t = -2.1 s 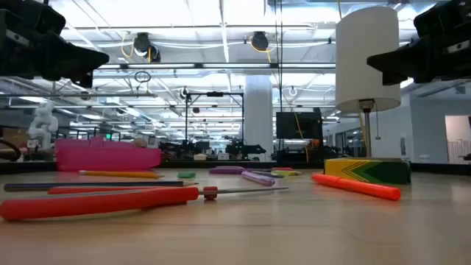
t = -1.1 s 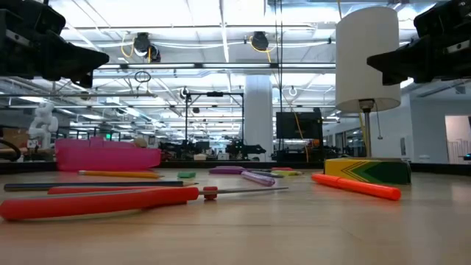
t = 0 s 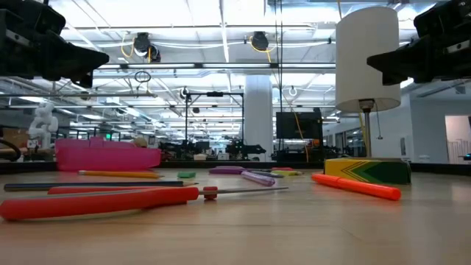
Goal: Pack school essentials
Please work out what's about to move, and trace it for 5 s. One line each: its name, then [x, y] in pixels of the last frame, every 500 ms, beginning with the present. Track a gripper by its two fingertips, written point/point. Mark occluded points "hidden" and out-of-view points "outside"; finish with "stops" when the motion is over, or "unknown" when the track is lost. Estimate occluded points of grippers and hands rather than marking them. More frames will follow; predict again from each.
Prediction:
robot's left gripper: [107, 58]/[105, 57] [107, 58]/[105, 57] [107, 58]/[105, 57] [107, 58]/[105, 57] [107, 58]/[105, 57] [107, 26]/[105, 25] outside outside outside outside [187, 28]/[186, 27]
robot's right gripper: [372, 70]/[372, 70] [372, 70]/[372, 70] [372, 70]/[372, 70] [372, 70]/[372, 70] [372, 69]/[372, 69] [372, 70]/[372, 70] [372, 71]/[372, 71] [372, 68]/[372, 68] [367, 23]/[367, 23] outside [322, 5]/[322, 5]

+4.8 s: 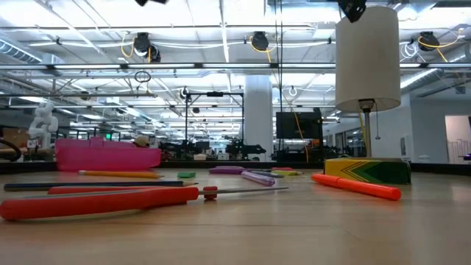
robot's left gripper: [169, 5]/[168, 4] [212, 72]/[212, 72] [232, 126]/[230, 129] [233, 149]/[228, 153] [228, 161]/[221, 165] [227, 166]/[220, 170] [225, 166]/[221, 169] [228, 170]/[222, 174] [225, 171]/[222, 174] [224, 164]/[220, 167] [221, 154]/[218, 157]
robot's right gripper: outside [324, 25]/[324, 25] [328, 40]/[328, 40] [333, 45]/[333, 45] [337, 50]/[337, 50] stops

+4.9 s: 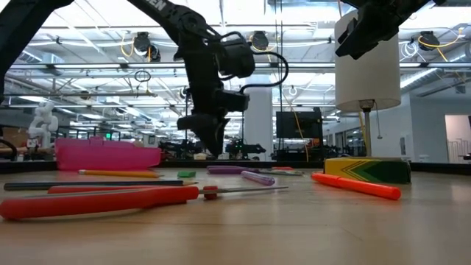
purple-handled scissors: [249, 171] [249, 171] [249, 171] [248, 171] [241, 170] [223, 150] [200, 117] [155, 102] [110, 124] [107, 131] [104, 137]
robot's left gripper: [221, 153]/[217, 156] [227, 159]/[222, 162] [225, 170]/[220, 173] [222, 173]/[219, 175] [218, 169]/[214, 171] [205, 147]/[203, 149] [175, 113]/[174, 114] [135, 97]/[136, 98] [97, 119]/[98, 122] [90, 130]/[93, 133] [91, 129]/[95, 132]

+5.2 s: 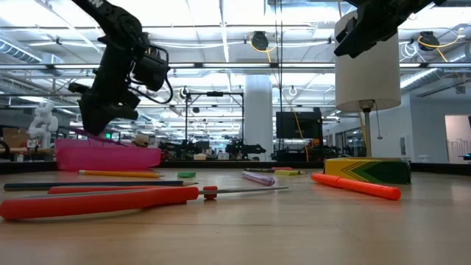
purple-handled scissors: [103, 139] [105, 147] [107, 160] stops
red-handled scissors: [134, 200] [134, 200] [134, 200] [134, 200] [134, 200] [134, 200] [134, 200] [134, 200] [135, 198] [140, 191] [141, 191]
robot's left gripper: [88, 135]/[92, 138] [90, 144]/[95, 146] [90, 143]/[98, 148] [125, 113]/[134, 116] [131, 82]/[133, 79] [127, 59]/[120, 42] [146, 71]/[135, 57] [121, 63]/[104, 40] [117, 86]/[98, 69] [125, 82]/[106, 61] [115, 154]/[85, 152]
robot's right gripper: [337, 50]/[337, 50] [337, 50]/[337, 50] [331, 47]/[331, 47] [306, 78]/[304, 82] [278, 91]/[266, 103] [254, 106]/[238, 117] [251, 133]/[236, 139] [243, 176]/[227, 177] [256, 194]/[249, 193] stops

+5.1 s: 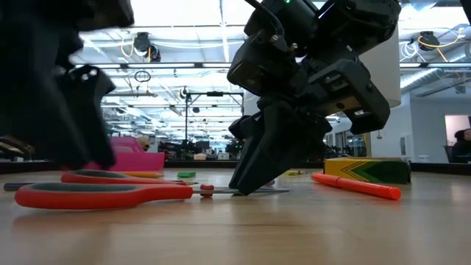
red-handled scissors: [141, 191] [140, 191] [138, 191] [121, 149] [130, 90] [135, 78] [123, 110] [114, 136] [109, 148] [110, 156] [110, 160]
robot's left gripper: [110, 170]/[82, 176] [103, 192]/[85, 206] [93, 199]/[81, 207] [85, 173]/[71, 178] [112, 81]/[106, 79] [121, 78]/[120, 79] [95, 112]/[97, 114] [93, 133]/[98, 135] [88, 147]/[92, 149] [92, 147]/[96, 150] [93, 145]/[99, 150]
robot's right gripper: [256, 196]/[251, 196] [255, 196]/[251, 196] [262, 171]/[254, 172] [311, 79]/[296, 85] [346, 7]/[328, 19] [349, 8]/[330, 20] [343, 11]/[327, 21] stops

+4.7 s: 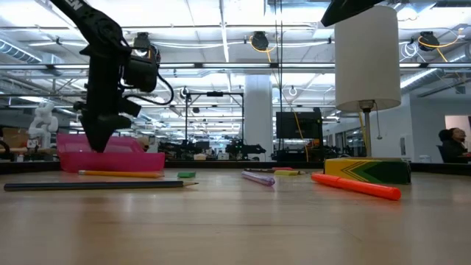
yellow pencil: [121, 174] [121, 174] [121, 174] [121, 174] [121, 174] [121, 174] [121, 174] [119, 174] [119, 174] [115, 174] [113, 168]
robot's left gripper: [95, 150]/[99, 154] [103, 131]/[108, 134] [131, 98]/[133, 97] [121, 131]/[117, 134] [114, 156]/[105, 163] [116, 156]/[102, 159] [111, 173]/[99, 177] [107, 176]/[102, 177] [106, 176]/[104, 177] [101, 174]/[99, 175] [100, 173]/[98, 173]
robot's right gripper: [342, 11]/[326, 21] [337, 8]/[321, 18] [315, 38]/[304, 44] [309, 68]/[301, 71] [314, 70]/[304, 73] [318, 74]/[307, 77] [321, 77]/[310, 79] [321, 78]/[311, 80] stops

